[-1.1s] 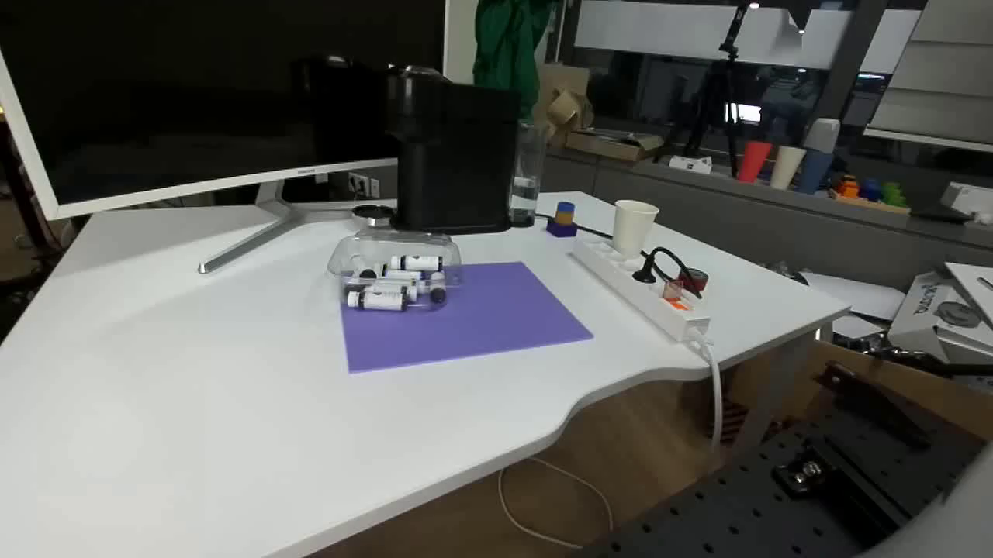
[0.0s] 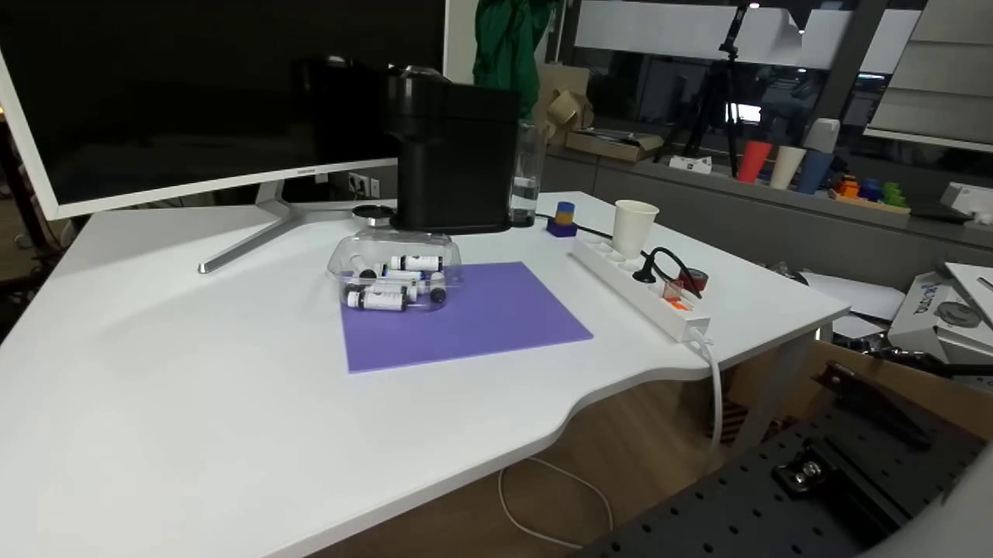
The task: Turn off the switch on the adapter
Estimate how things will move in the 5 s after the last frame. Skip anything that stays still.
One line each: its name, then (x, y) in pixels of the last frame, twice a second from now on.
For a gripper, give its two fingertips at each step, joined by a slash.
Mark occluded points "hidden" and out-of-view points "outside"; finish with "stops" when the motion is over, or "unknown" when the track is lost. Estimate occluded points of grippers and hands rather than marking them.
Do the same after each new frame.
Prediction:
black robot gripper: outside outside (693, 97)/(770, 102) (696, 143)/(764, 147) (720, 233)/(759, 227) (722, 247)/(750, 244) (725, 260)/(740, 260) (719, 274)/(727, 275) (697, 287)/(705, 288) (680, 300)/(688, 300) (673, 305)/(681, 305)

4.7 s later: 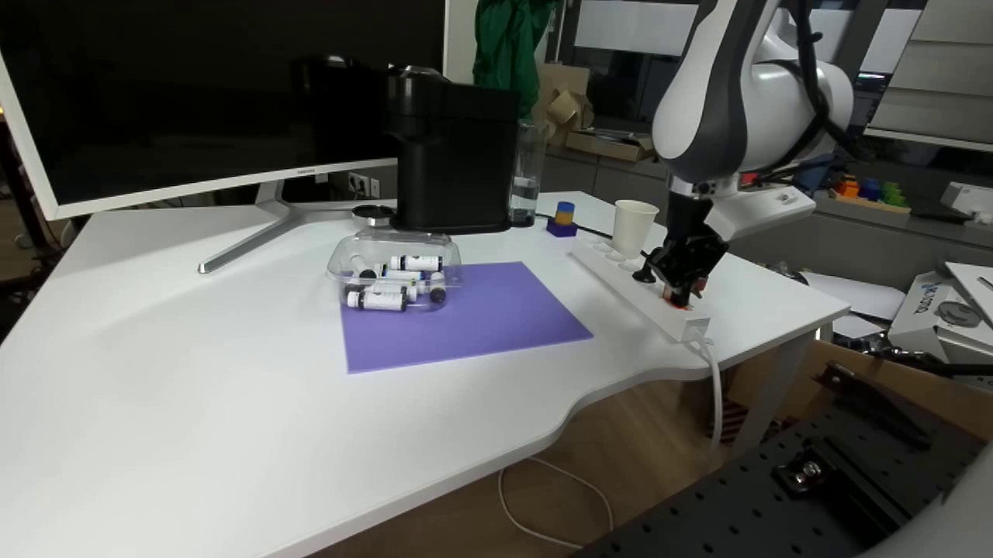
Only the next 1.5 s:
black robot gripper: (675, 305)/(683, 305) (672, 305)/(680, 305) (667, 305)/(675, 305) (672, 279)/(679, 279)

